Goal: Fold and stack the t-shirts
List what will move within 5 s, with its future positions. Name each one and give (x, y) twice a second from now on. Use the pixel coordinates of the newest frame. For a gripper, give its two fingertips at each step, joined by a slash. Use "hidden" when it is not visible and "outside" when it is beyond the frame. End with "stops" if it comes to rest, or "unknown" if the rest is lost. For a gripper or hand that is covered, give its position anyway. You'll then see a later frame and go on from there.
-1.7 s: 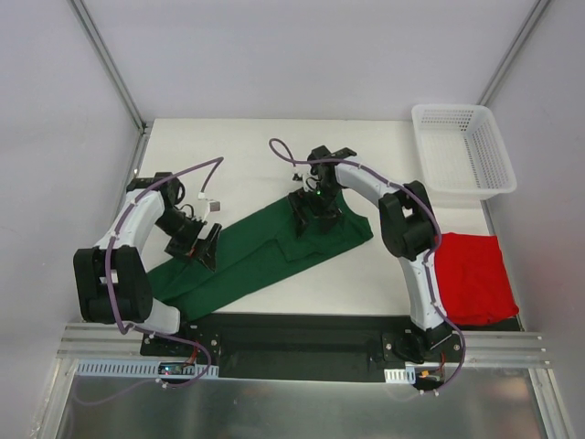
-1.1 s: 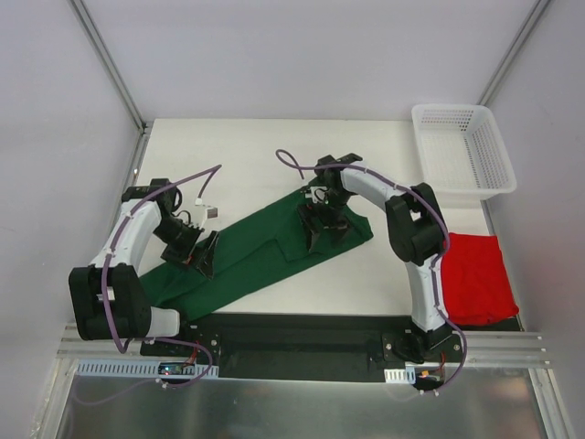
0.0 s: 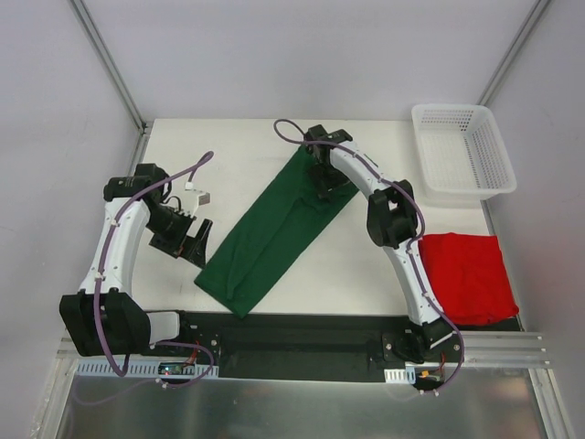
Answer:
green t-shirt: (282, 226) (286, 215) (286, 215) (289, 213) (298, 220) (319, 234) (329, 233) (329, 233) (319, 224) (306, 213) (307, 212)
robot's left gripper: (178, 255)/(204, 266) (178, 251)/(204, 262) (181, 250)/(206, 261) (181, 251)/(207, 262) (182, 252)/(207, 262) (178, 242)/(204, 252) (179, 245)/(205, 255) (178, 248)/(205, 260) (177, 244)/(204, 256) (175, 242)/(202, 253) (178, 220)/(206, 228)
robot's right gripper: (332, 200)/(356, 187) (326, 164)/(352, 156) (273, 204)/(298, 200) (262, 249)/(285, 233) (277, 258)/(299, 241) (320, 278)/(341, 257) (322, 242)/(350, 232) (308, 248)/(337, 245) (286, 234)/(314, 235) (272, 211)/(298, 217) (290, 201)/(319, 202)

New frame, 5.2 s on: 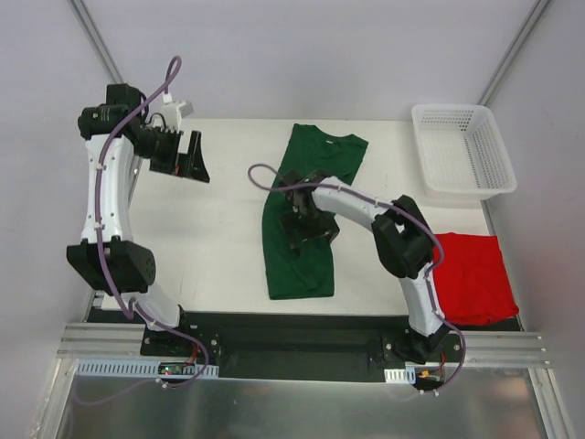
green t-shirt: (307, 211) (307, 211) (307, 214) (307, 221) (307, 228) (307, 231) (307, 231) (307, 231) (308, 231) (319, 230) (324, 227)
robot's left gripper: (184, 174)/(209, 179) (188, 158)/(211, 163) (185, 178)/(208, 185) (182, 188)/(206, 197) (175, 198)/(200, 206) (171, 201)/(197, 210) (168, 206)/(193, 213) (164, 211)/(190, 219) (161, 211)/(188, 219) stops
robot's right gripper: (300, 254)/(327, 244) (290, 262)/(315, 246) (286, 272)/(312, 259) (277, 290)/(306, 283) (295, 226)/(325, 226) (289, 199)/(315, 212) (290, 209)/(317, 217) (302, 220)/(330, 225) (303, 220)/(330, 226) (318, 223)/(346, 222) (320, 213)/(348, 211)

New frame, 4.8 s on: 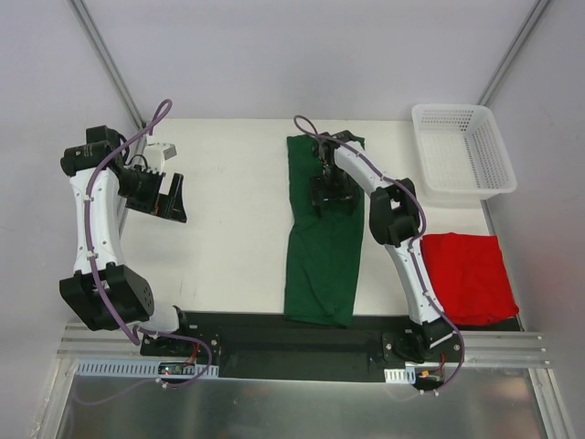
green t-shirt: (324, 230) (323, 224) (322, 222) (322, 222) (321, 221) (321, 220) (310, 224) (304, 221) (300, 216) stops
robot's left gripper: (159, 211)/(186, 219) (158, 211)/(186, 218) (157, 211)/(185, 219) (145, 208)/(174, 211) (132, 205)/(161, 206) (132, 205)/(161, 206) (134, 207)/(162, 208) (138, 216)/(166, 216) (138, 218)/(167, 218) (135, 202)/(164, 201) (185, 188)/(208, 189)
robot's right gripper: (323, 217)/(350, 213) (317, 209)/(344, 209) (301, 184)/(330, 184) (272, 208)/(299, 207) (271, 194)/(297, 197) (264, 194)/(288, 199) (249, 201)/(273, 207) (244, 196)/(267, 205) (250, 182)/(271, 193) (254, 190)/(276, 199) (323, 220)/(352, 218)

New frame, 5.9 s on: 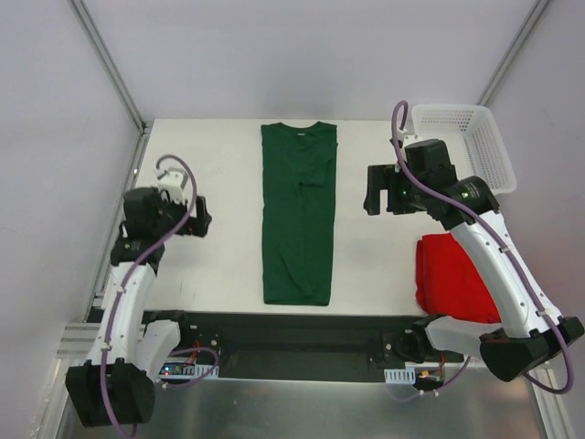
robot's left gripper: (179, 209)/(210, 215) (186, 226)/(215, 229) (191, 223)/(219, 229) (189, 213)/(218, 218) (189, 213)/(218, 218) (189, 213)/(218, 218) (170, 168)/(202, 165) (211, 180)/(240, 172) (202, 178)/(230, 173) (223, 257)/(246, 242) (216, 285)/(240, 271)
robot's right gripper: (366, 205)/(400, 202) (389, 225)/(426, 221) (385, 231)/(421, 230) (371, 228)/(405, 224) (371, 230)/(404, 224) (372, 226)/(407, 222) (360, 228)/(391, 222) (342, 221)/(368, 223) (339, 239)/(361, 243) (346, 278)/(366, 287) (334, 304)/(356, 311)

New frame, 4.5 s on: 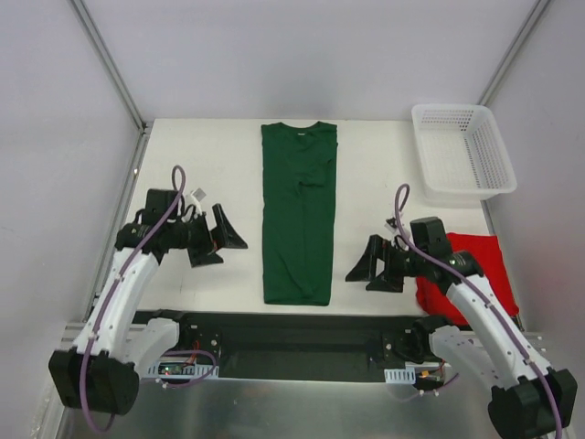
robot's left gripper: (223, 257)/(246, 243) (216, 285)/(240, 271) (214, 281)/(239, 266) (228, 272)/(250, 255) (231, 249)/(250, 237) (243, 253)/(259, 236) (245, 250)/(261, 232) (238, 294)/(261, 276) (256, 301)/(272, 284) (263, 299)/(278, 284) (263, 298)/(276, 285)
robot's right gripper: (346, 278)/(366, 287) (334, 304)/(355, 311) (330, 292)/(352, 299) (336, 282)/(357, 291) (333, 277)/(353, 285) (332, 269)/(351, 279) (330, 263)/(350, 274) (321, 290)/(343, 299) (317, 288)/(336, 298) (318, 293)/(334, 303) (306, 293)/(321, 303)

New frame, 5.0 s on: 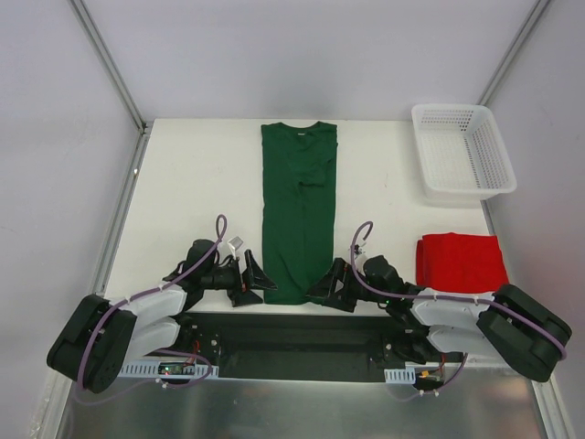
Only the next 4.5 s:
green t-shirt: (298, 212) (298, 212) (298, 212) (298, 212) (299, 214) (299, 215) (298, 221) (297, 233) (296, 244) (296, 247)
robot's left gripper: (263, 298)/(276, 285) (267, 295)/(279, 282) (268, 295)/(279, 283) (273, 298)/(281, 290) (273, 300)/(274, 299) (271, 301)/(272, 300) (266, 303)/(266, 302) (258, 318)/(259, 318) (254, 337)/(255, 337) (259, 337)/(260, 337)
robot's right gripper: (306, 293)/(321, 303) (310, 290)/(329, 302) (319, 296)/(330, 303) (322, 298)/(327, 301) (331, 302)/(331, 302) (333, 302)/(333, 302) (333, 302)/(333, 302) (333, 321)/(333, 321) (331, 335)/(331, 335) (335, 336)/(335, 336)

